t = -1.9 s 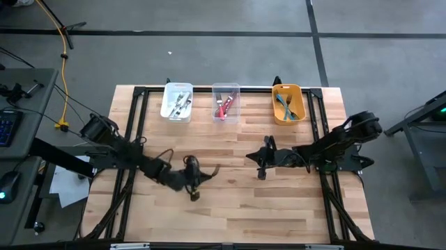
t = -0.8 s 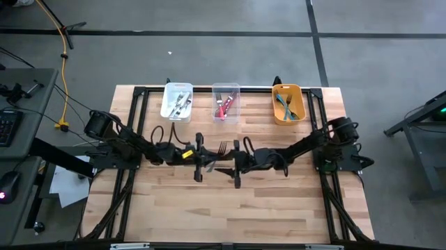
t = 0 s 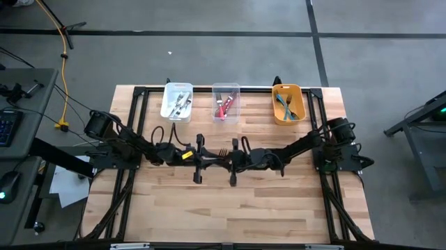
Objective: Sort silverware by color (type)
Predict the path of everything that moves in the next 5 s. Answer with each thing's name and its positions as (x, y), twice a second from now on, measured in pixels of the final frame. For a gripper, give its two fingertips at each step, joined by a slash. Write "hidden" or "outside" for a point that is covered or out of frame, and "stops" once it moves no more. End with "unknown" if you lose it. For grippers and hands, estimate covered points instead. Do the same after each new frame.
fork with blue-gray handle: (219, 159) (220, 156) (239, 135) (279, 105) (285, 100) (284, 101) stops
robot's left gripper: (222, 157)/(222, 158) (220, 151)/(220, 156) (215, 144)/(216, 150) stops
robot's right gripper: (213, 162)/(213, 161) (217, 157)/(217, 157) (238, 135)/(238, 135) (274, 106)/(274, 106) (285, 99)/(285, 99) (288, 103)/(289, 102) (291, 102)/(291, 102) (291, 105)/(291, 105) (292, 107)/(292, 107) (291, 107)/(292, 107) (291, 107)/(295, 105)

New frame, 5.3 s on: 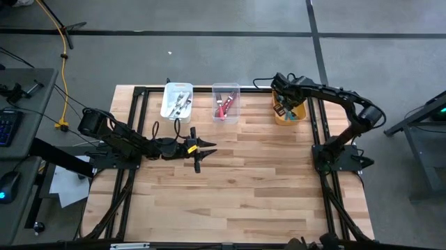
robot's left gripper: (217, 145)/(217, 150) (218, 148)/(218, 150) (216, 140)/(216, 140) (206, 135)/(206, 135) (192, 130)/(192, 130) (186, 131)/(186, 131) (179, 129)/(179, 129) (172, 129)/(172, 129) (174, 127)/(174, 127) stops
robot's right gripper: (290, 105)/(293, 104) (273, 95)/(273, 95) (265, 113)/(265, 113) (262, 132)/(262, 132) (267, 137)/(267, 137) (273, 137)/(273, 137) (281, 130)/(281, 130) (282, 128)/(282, 128) (284, 122)/(284, 122) (285, 119)/(285, 119) (285, 119)/(285, 119)

